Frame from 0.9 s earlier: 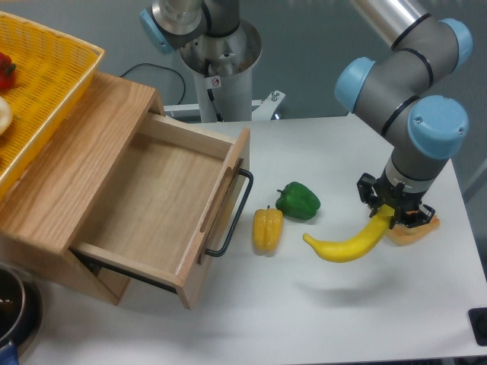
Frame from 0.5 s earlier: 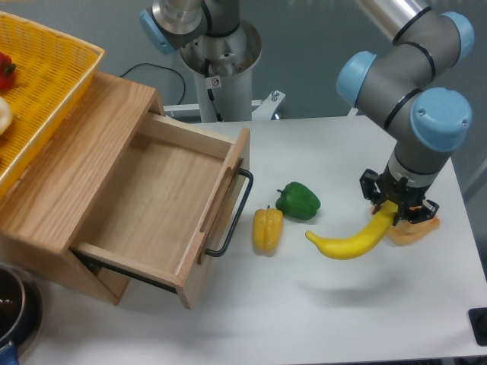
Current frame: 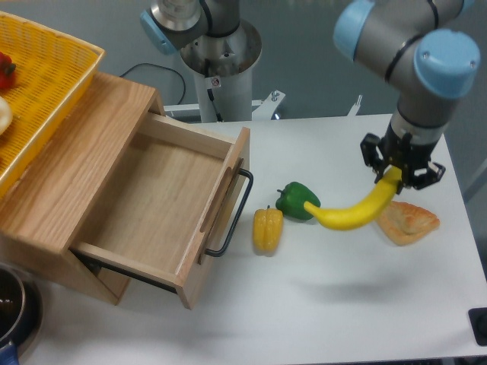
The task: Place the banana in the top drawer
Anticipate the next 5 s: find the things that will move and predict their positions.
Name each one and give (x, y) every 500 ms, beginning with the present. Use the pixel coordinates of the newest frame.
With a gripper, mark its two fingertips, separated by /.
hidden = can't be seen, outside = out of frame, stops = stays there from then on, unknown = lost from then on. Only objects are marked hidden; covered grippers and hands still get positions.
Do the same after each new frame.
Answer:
yellow banana: (358, 209) (339, 176) (310, 166) (260, 179) (191, 192) (162, 197) (155, 203) (154, 210) (153, 214) (161, 214) (165, 213)
gripper: (389, 185)/(389, 185) (374, 151)/(374, 151) (346, 140)/(346, 140) (298, 153)/(298, 153) (231, 163)/(231, 163) (201, 168)/(201, 168) (194, 175)/(194, 175) (195, 182)/(193, 181) (201, 189)/(189, 183) (204, 194)/(180, 181) (201, 194)/(174, 180)

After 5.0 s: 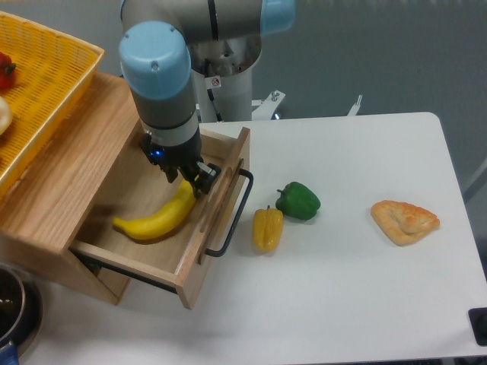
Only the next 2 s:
gripper: (201, 194)/(174, 180) (201, 186)/(174, 171) (237, 192)/(207, 180) (332, 218)/(285, 202) (386, 243)/(340, 225)

